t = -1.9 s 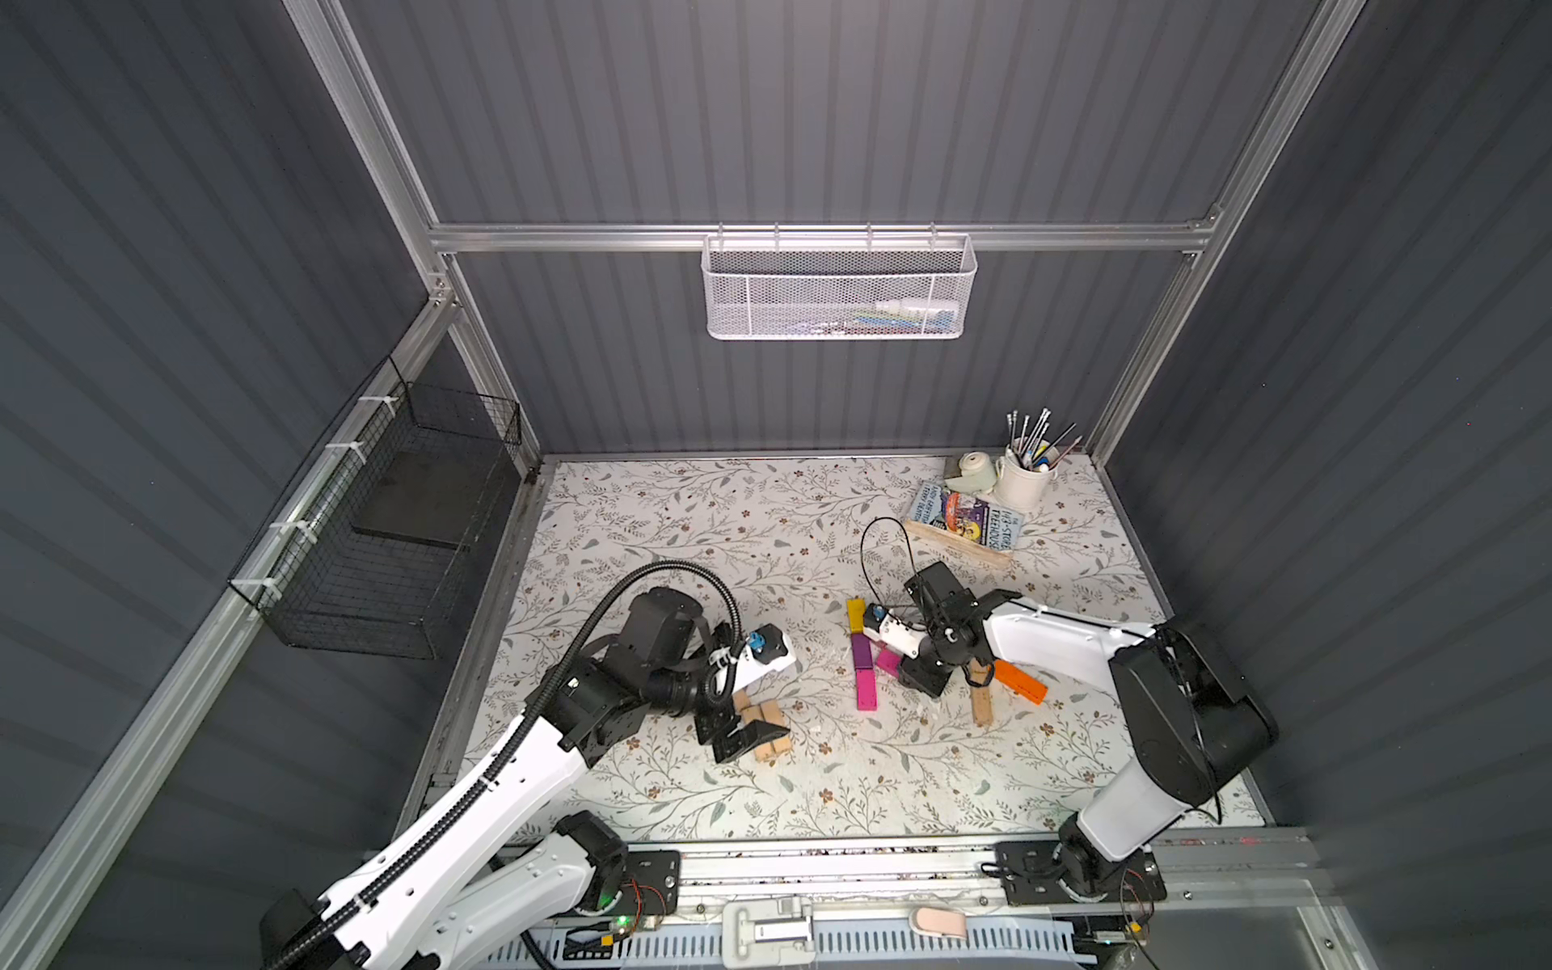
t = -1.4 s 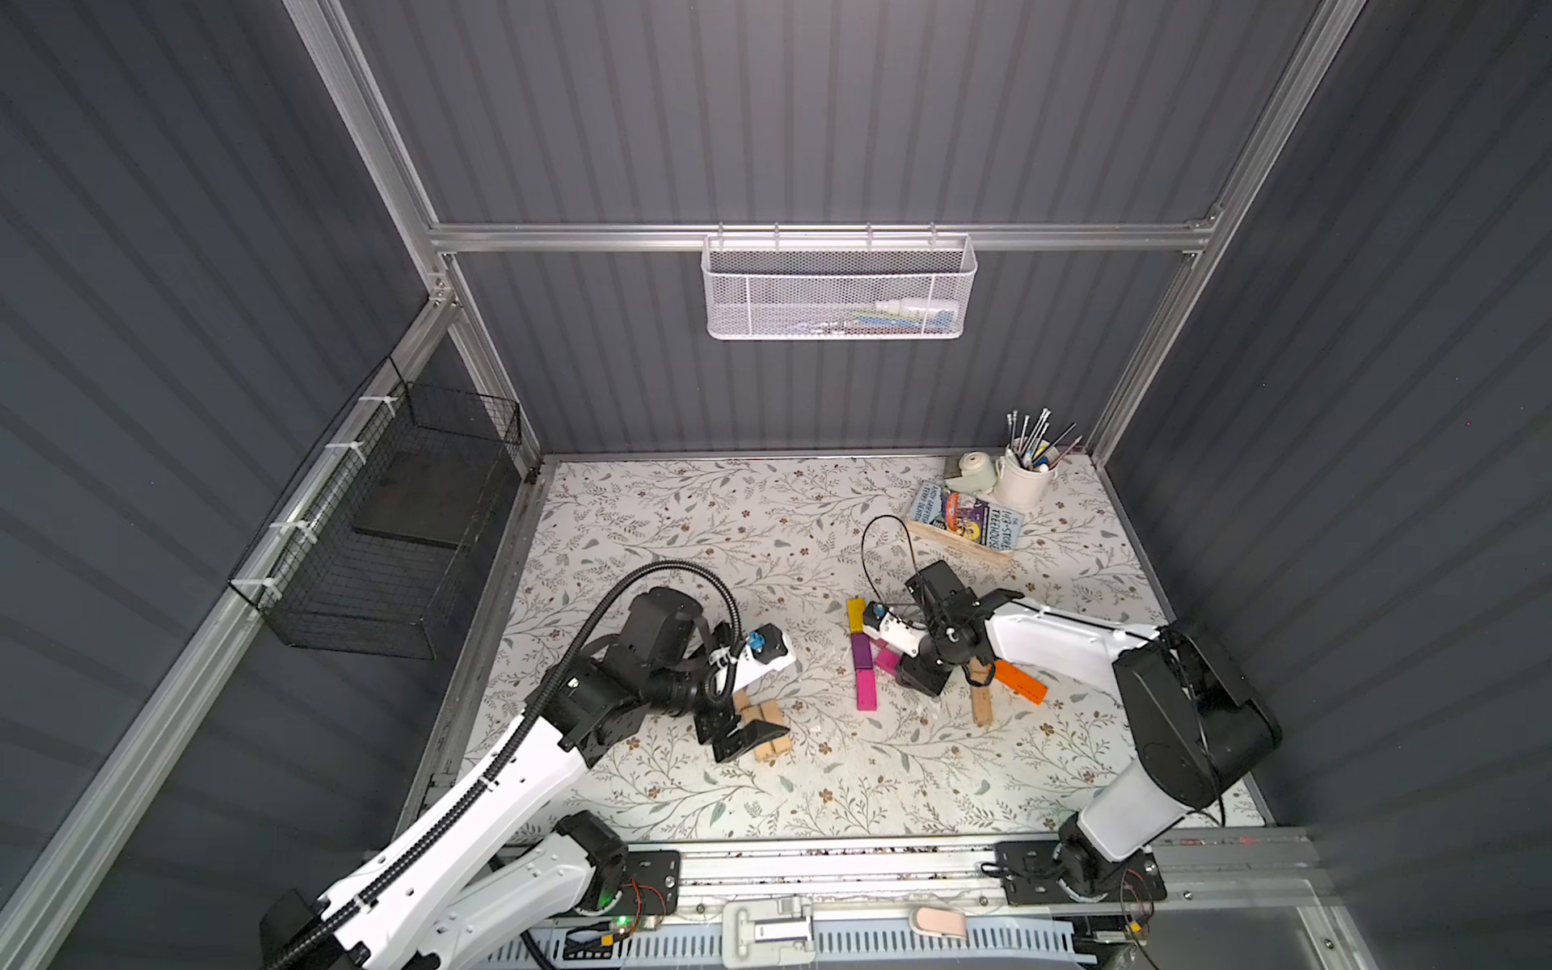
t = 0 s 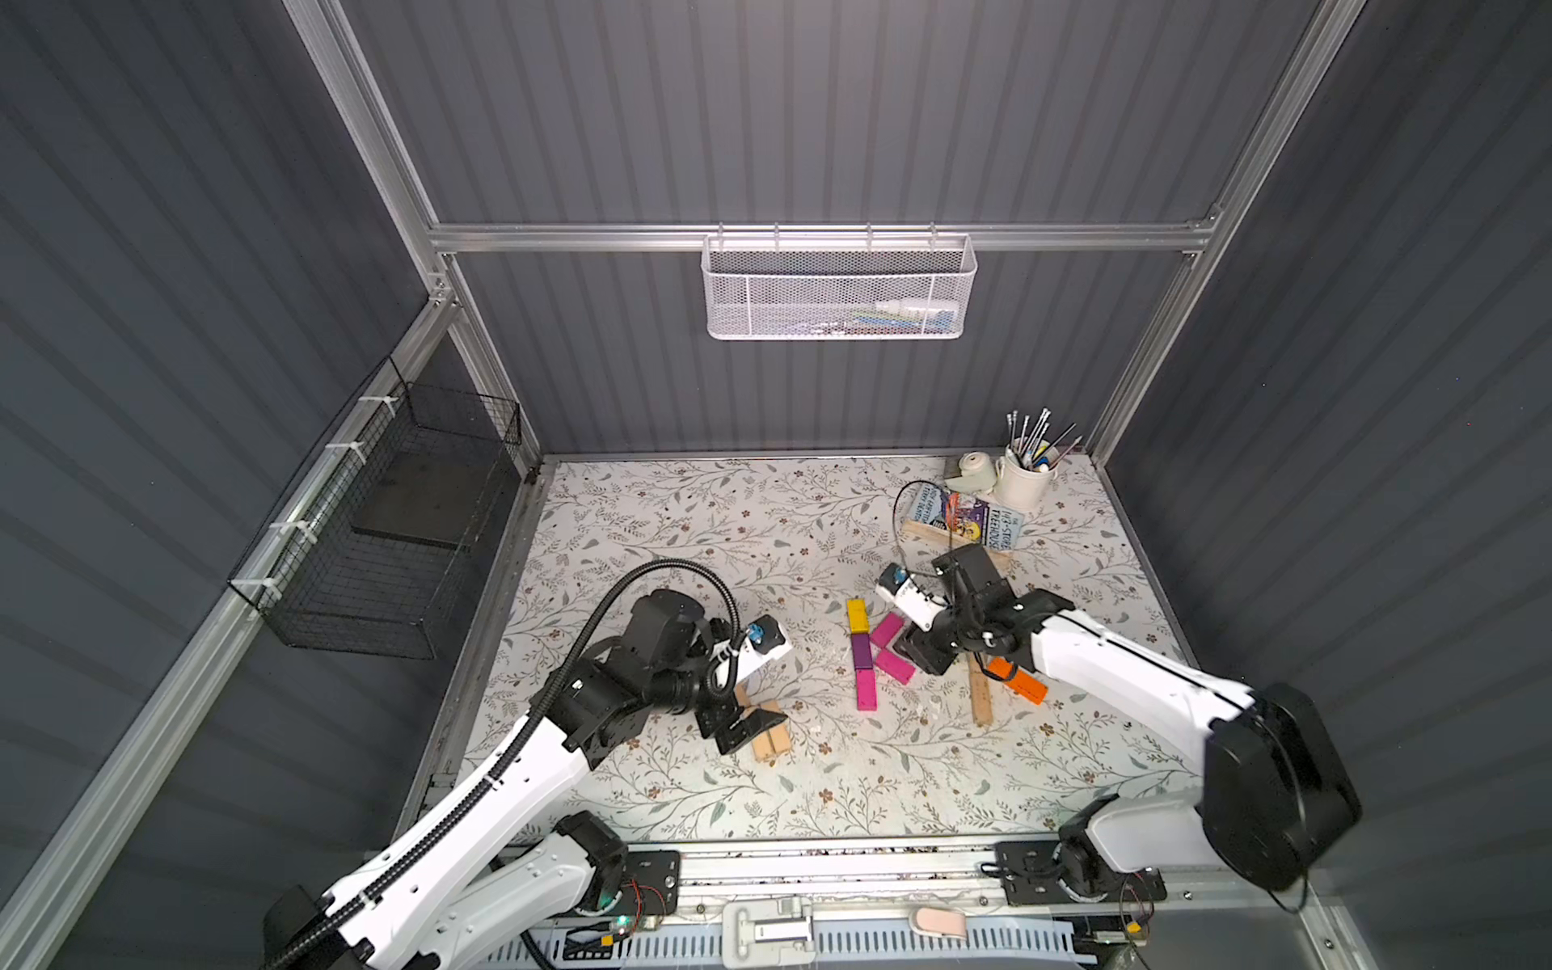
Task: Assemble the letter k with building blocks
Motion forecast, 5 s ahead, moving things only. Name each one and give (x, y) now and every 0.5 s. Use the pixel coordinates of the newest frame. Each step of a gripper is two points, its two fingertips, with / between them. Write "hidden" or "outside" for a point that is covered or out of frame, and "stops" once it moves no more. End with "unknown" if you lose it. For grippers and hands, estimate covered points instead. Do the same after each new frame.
plain wooden block: hidden hidden (730, 657) (730, 657) (730, 657) (730, 657) (752, 635) (761, 628) stops
left gripper: (728, 749)/(783, 718) (750, 669)/(769, 623) (719, 665)/(748, 639) (715, 666)/(744, 645) (719, 669)/(744, 648) (723, 667)/(742, 650) (741, 643)/(764, 632) (749, 632)/(774, 627) (752, 628)/(778, 626) (752, 628)/(778, 626) (733, 630)/(768, 620)
right gripper: (895, 650)/(919, 628) (943, 629)/(925, 583) (883, 657)/(876, 613) (868, 663)/(863, 620) (863, 664)/(858, 623) (863, 664)/(858, 623) (875, 658)/(873, 619) stops

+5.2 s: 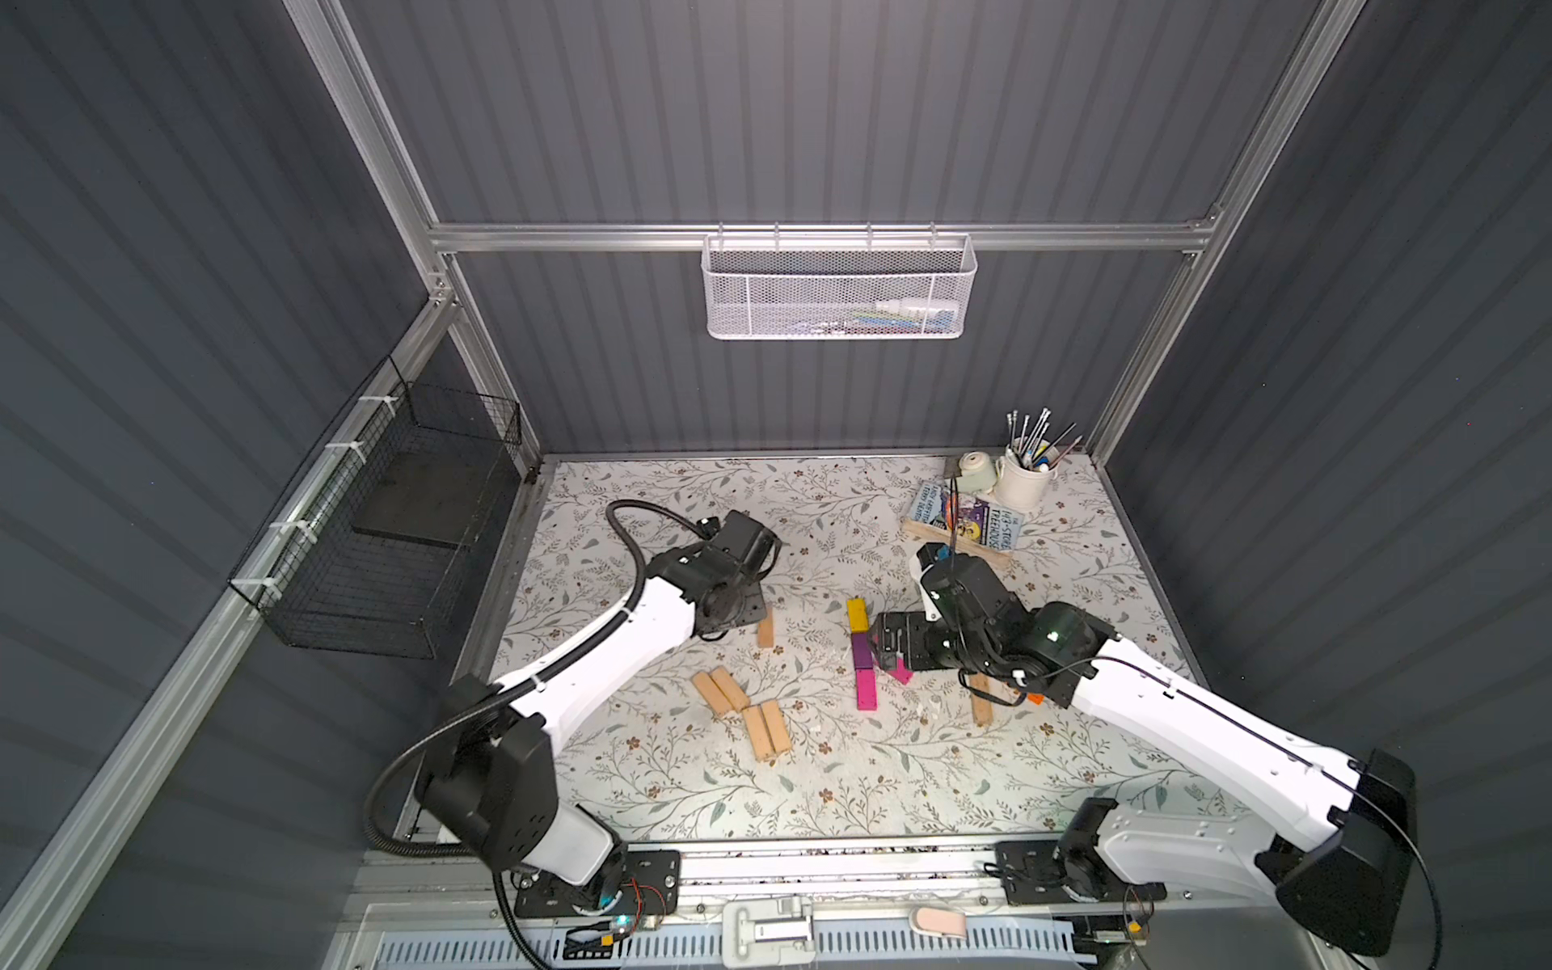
plain wooden block: (732, 689) (732, 689) (732, 689) (733, 689) (735, 689) (741, 691) (750, 689) (759, 686) stops
left gripper: (720, 630)/(761, 616) (699, 682)/(738, 665) (713, 691)/(747, 678) (719, 691)/(747, 680) (723, 691)/(747, 681) (729, 695)/(753, 687) (737, 694)/(762, 688) (747, 691)/(771, 687) (754, 688)/(778, 686) stops

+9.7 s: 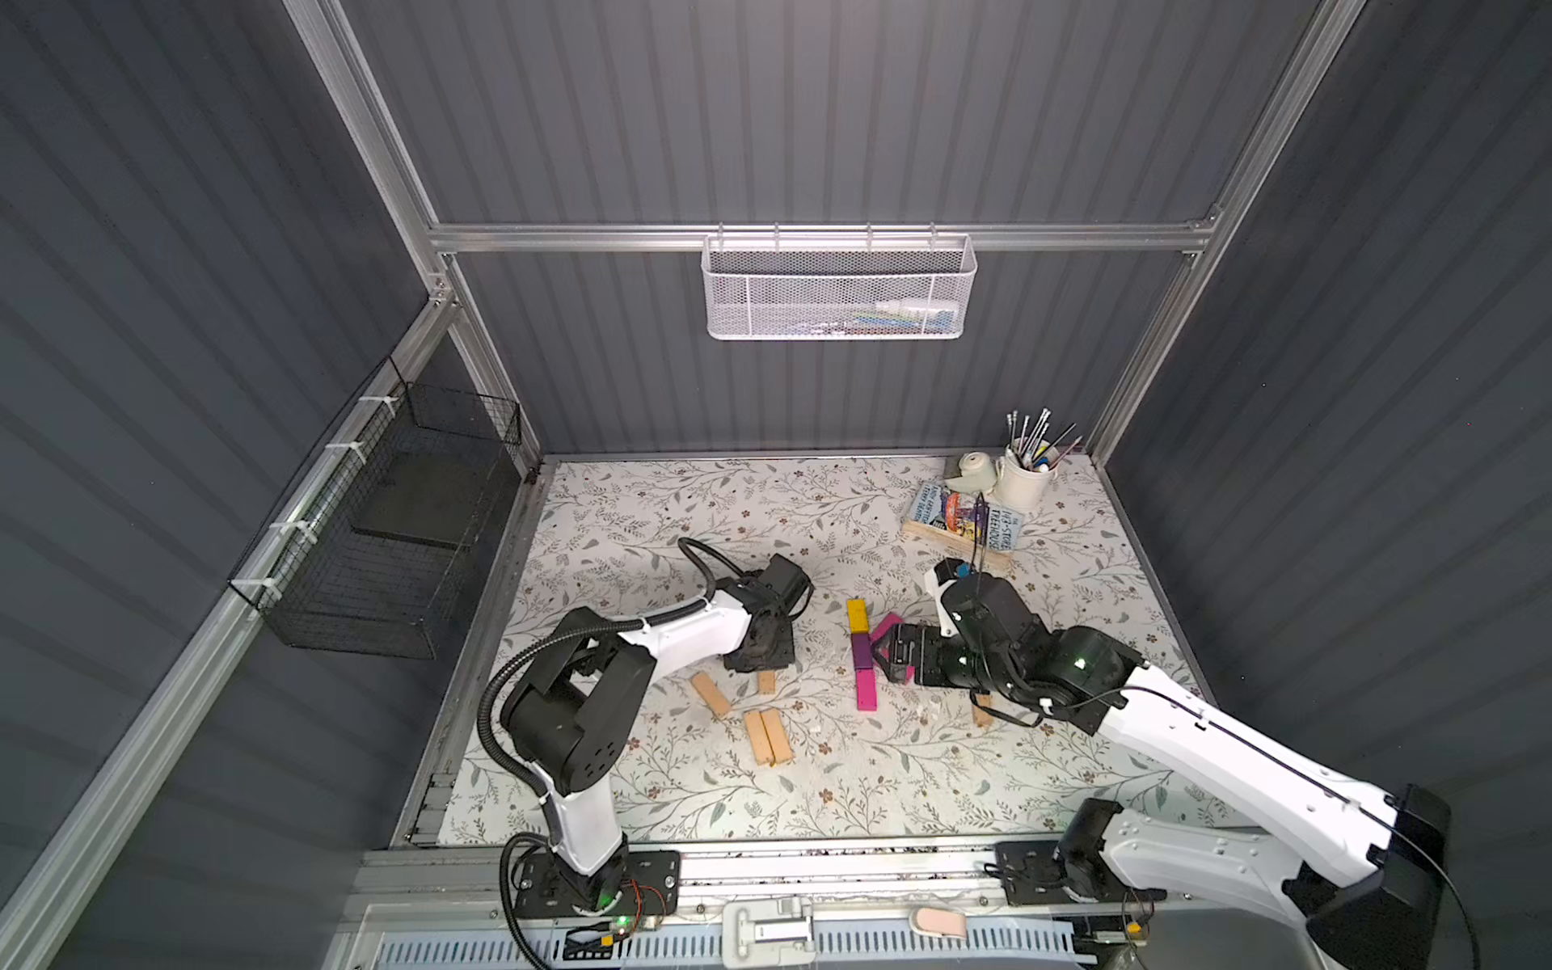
plain wooden block: (757, 737) (757, 737) (757, 737) (733, 737) (709, 737) (690, 738) stops
plain wooden block: (776, 735) (776, 735) (776, 735) (751, 729) (726, 722) (708, 718) (706, 719) (704, 720) (709, 721) (731, 722) (752, 724)
left gripper: (752, 664)/(781, 664) (723, 677)/(759, 664) (754, 744)/(805, 742) (729, 736)/(776, 732) (704, 729)/(747, 723) (687, 723)/(724, 716) (688, 723)/(722, 717) (690, 723)/(720, 719) (697, 723)/(724, 721) (719, 725)/(745, 722) (740, 727)/(767, 724)

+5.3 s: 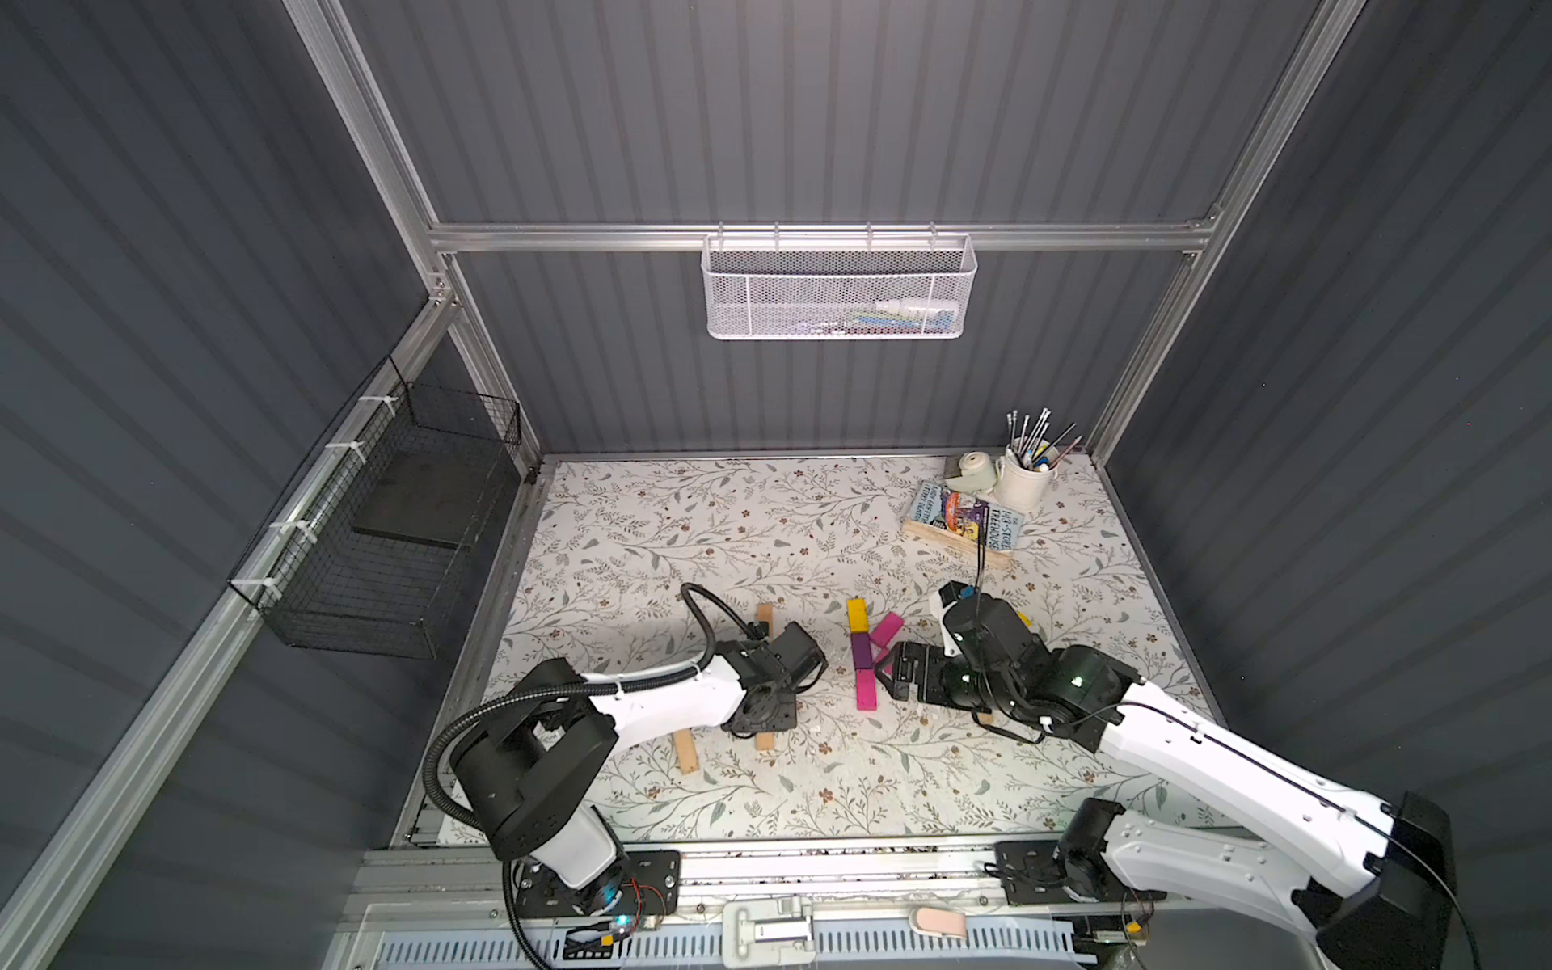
left gripper: (752, 727)/(778, 725) (752, 726)/(778, 724) (752, 725)/(778, 723) (752, 725)/(778, 723) (752, 723)/(778, 720) (752, 723)/(778, 720) (752, 722)/(780, 719) (752, 721)/(782, 717) (752, 720)/(783, 715) (752, 720)/(783, 715) (731, 696)/(764, 689)

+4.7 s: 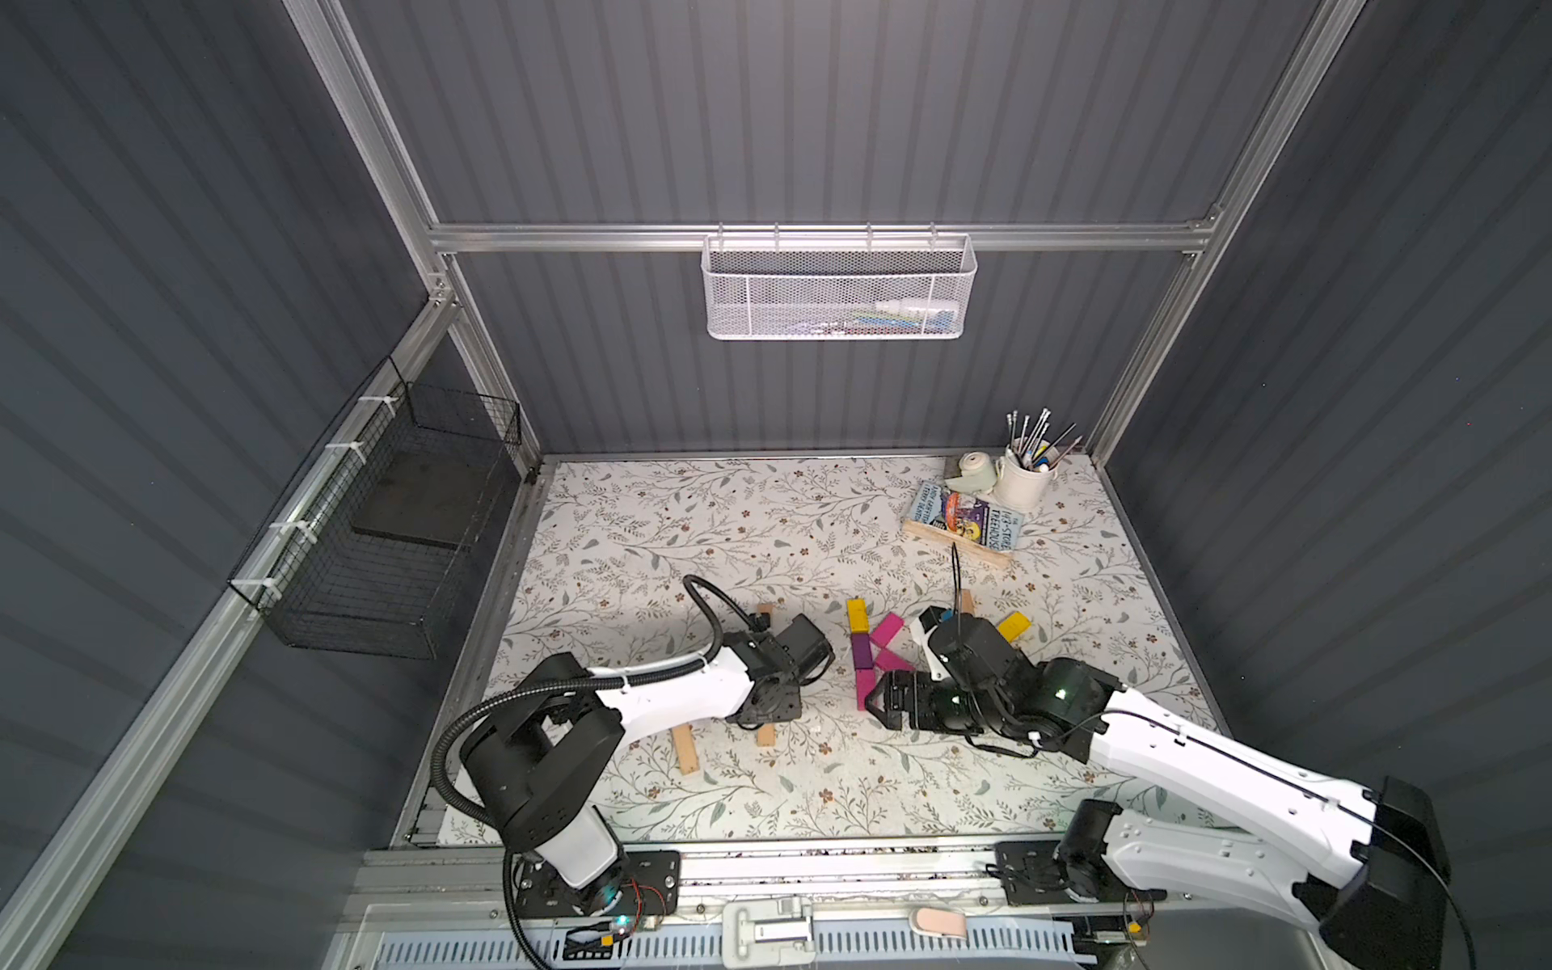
plain wooden block: hidden (694, 689) (694, 689) (688, 687) (693, 673) hidden hidden hidden (810, 645) stops
left gripper: (752, 720)/(783, 715) (713, 674)/(747, 667) (698, 681)/(730, 652) (684, 681)/(712, 680) (684, 670)/(707, 679) (751, 640)/(773, 652) (798, 642)/(817, 657) (795, 640)/(817, 657) (761, 638)/(798, 609) (706, 703)/(742, 660) (699, 725)/(742, 682)
right gripper: (875, 720)/(873, 681) (875, 718)/(873, 679) (878, 718)/(875, 679) (887, 716)/(881, 677) (893, 714)/(886, 675) (906, 706)/(897, 668) (912, 706)/(902, 667) (914, 703)/(907, 664) (919, 701)/(878, 657) (875, 657)/(902, 645) (839, 656)/(874, 640)

